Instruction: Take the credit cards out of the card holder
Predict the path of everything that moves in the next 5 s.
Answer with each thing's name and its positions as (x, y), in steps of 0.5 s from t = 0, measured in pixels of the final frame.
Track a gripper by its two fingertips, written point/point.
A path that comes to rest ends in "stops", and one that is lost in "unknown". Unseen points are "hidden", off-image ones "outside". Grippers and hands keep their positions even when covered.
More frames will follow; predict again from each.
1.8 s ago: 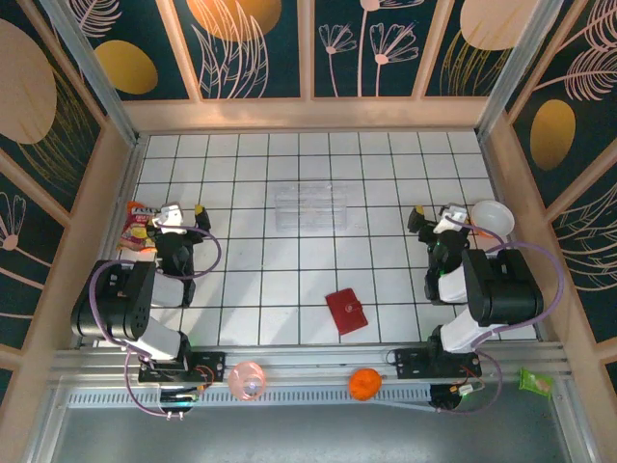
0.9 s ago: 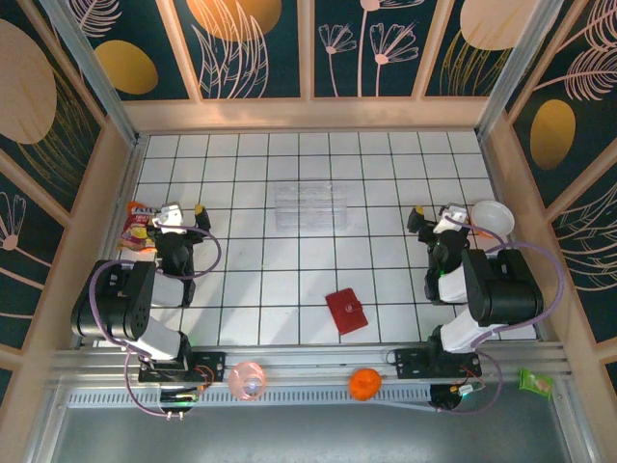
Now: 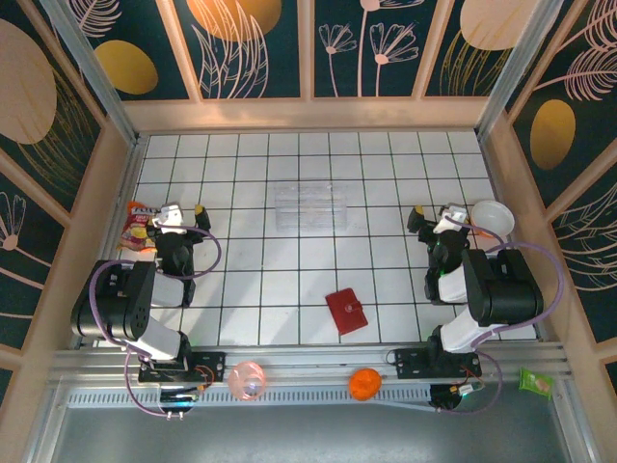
red card holder: (346, 311) (346, 311) (346, 311) (346, 311) (346, 311) (346, 311) (346, 311) (346, 311) (344, 311) (338, 307) (322, 267)
robot's left gripper: (160, 214)/(195, 207) (160, 214)/(195, 207) (156, 201)/(192, 193) (146, 208)/(175, 189) (152, 214)/(168, 188) (183, 205)/(199, 187) (218, 222)/(235, 208) (226, 227)/(241, 215) (228, 228)/(242, 217) (234, 227)/(249, 216) (251, 217)/(261, 209)
robot's right gripper: (422, 207)/(455, 215) (422, 207)/(455, 215) (421, 202)/(454, 210) (436, 183)/(467, 200) (439, 186)/(462, 210) (375, 206)/(398, 217) (343, 274)/(363, 278) (349, 312)/(368, 316) (353, 320)/(363, 322) (350, 313)/(351, 313) (323, 253)/(324, 253)

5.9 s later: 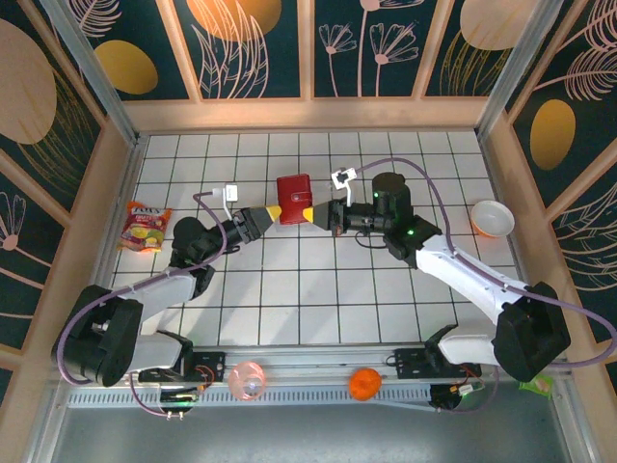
red card holder: (295, 199) (289, 196) (291, 198) (291, 200) (291, 203) (292, 205) (298, 213) (307, 246) (309, 246) (307, 237) (308, 235)
robot's left gripper: (278, 208)/(280, 209) (286, 208)/(286, 208) (288, 210)/(288, 210) (288, 213)/(288, 213) (288, 215)/(288, 215) (289, 216)/(289, 216) (295, 223)/(295, 223) (304, 265)/(304, 265) (304, 257)/(305, 257) (302, 247)/(302, 247) (304, 246)/(304, 246)
robot's right gripper: (306, 213)/(306, 212) (303, 208)/(303, 208) (303, 188)/(319, 189) (291, 203)/(308, 204) (296, 203)/(305, 203) (313, 202)/(313, 202) (336, 214)/(337, 214) (336, 254)/(336, 254) (326, 238)/(344, 240) (330, 237)/(343, 240) (332, 239)/(335, 240)

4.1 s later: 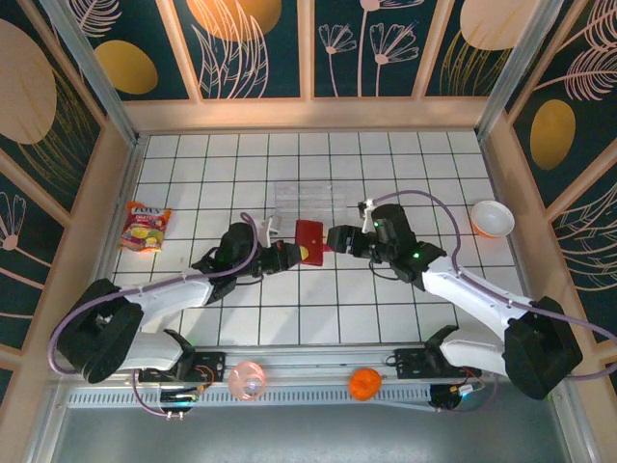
red card holder: (309, 242) (307, 235) (308, 235) (322, 258) (322, 262) (320, 263) (318, 264) stops
robot's left gripper: (304, 253)/(304, 253) (302, 247)/(302, 247) (304, 246)/(304, 246) (306, 267)/(313, 263) (296, 269)/(310, 264) (286, 257)/(303, 253) (285, 261)/(301, 258) stops
robot's right gripper: (328, 236)/(346, 239) (330, 236)/(341, 239) (334, 239)/(334, 239) (341, 257)/(342, 257) (339, 263)/(339, 263) (327, 257)/(327, 257) (355, 271)/(356, 271) (356, 259)/(375, 262) (326, 247)/(331, 247) (338, 267)/(340, 267) (338, 265)/(340, 265)

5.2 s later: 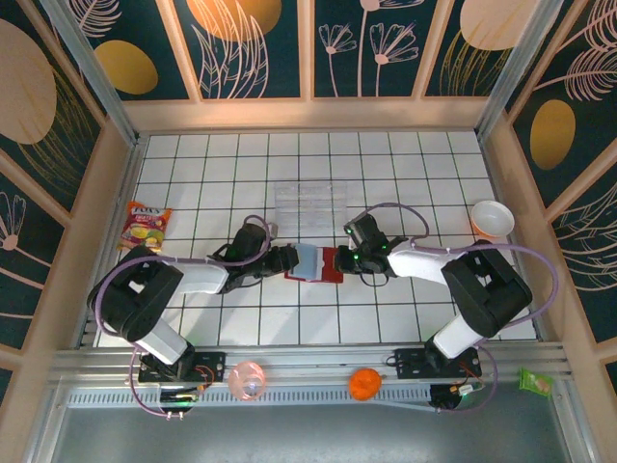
red card holder: (314, 263) (315, 263) (315, 263) (313, 265) (311, 267) (311, 271) (311, 275) stops
robot's left gripper: (289, 261)/(298, 258) (291, 258)/(296, 256) (294, 255)/(294, 255) (292, 256)/(292, 256) (290, 258)/(290, 258) (289, 260)/(289, 260) (290, 265)/(290, 265) (285, 274)/(289, 272) (271, 278)/(280, 274) (285, 265)/(289, 264) (287, 274)/(287, 274)
robot's right gripper: (337, 264)/(339, 264) (336, 264)/(338, 264) (322, 260)/(335, 261) (298, 254)/(315, 253) (295, 254)/(313, 254) (301, 257)/(319, 258) (328, 266)/(349, 267) (329, 254)/(340, 255) (312, 271)/(318, 272) (309, 278)/(315, 280) (309, 275)/(314, 276)

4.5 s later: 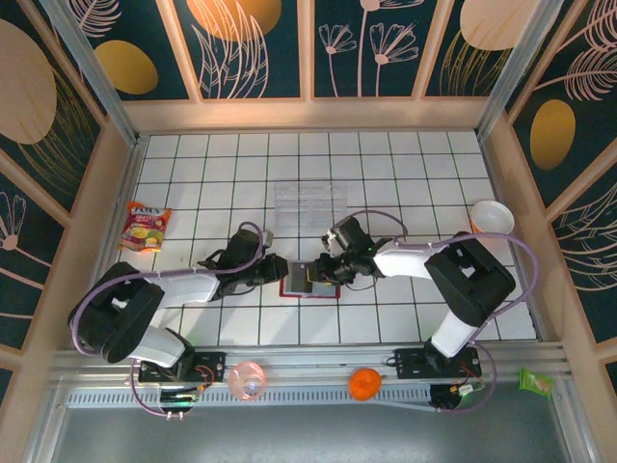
black credit card: (302, 278) (309, 276) (317, 274) (326, 251) (316, 225) (301, 196) (292, 181) (292, 189) (293, 196) stops
robot's left gripper: (285, 269)/(288, 268) (287, 274)/(287, 274) (289, 273)/(289, 273) (284, 270)/(291, 268) (274, 246)/(289, 242) (271, 247)/(287, 243) (252, 246)/(276, 238) (240, 239)/(267, 231) stops
robot's right gripper: (310, 278)/(316, 280) (309, 275)/(313, 276) (318, 272)/(319, 272) (335, 258)/(336, 258) (316, 215)/(317, 215) (305, 191)/(305, 191) (301, 176)/(301, 176) (294, 181)/(294, 180) (295, 195)/(295, 194) stops

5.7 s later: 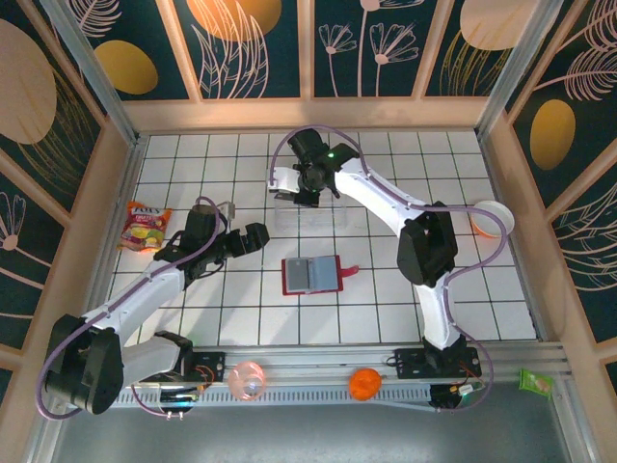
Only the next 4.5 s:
robot's left gripper: (239, 242)/(265, 233) (237, 243)/(263, 234) (237, 244)/(263, 235) (238, 245)/(264, 236) (238, 245)/(263, 236) (238, 245)/(263, 236) (238, 242)/(263, 233) (230, 232)/(255, 222) (232, 239)/(256, 229) (232, 239)/(256, 229)
robot's right gripper: (294, 196)/(294, 196) (297, 203)/(297, 203) (297, 207)/(297, 207) (297, 209)/(297, 209) (295, 207)/(295, 207) (293, 208)/(294, 201) (281, 190)/(284, 181) (278, 176)/(283, 173) (290, 229)/(290, 229) (292, 209)/(292, 209)

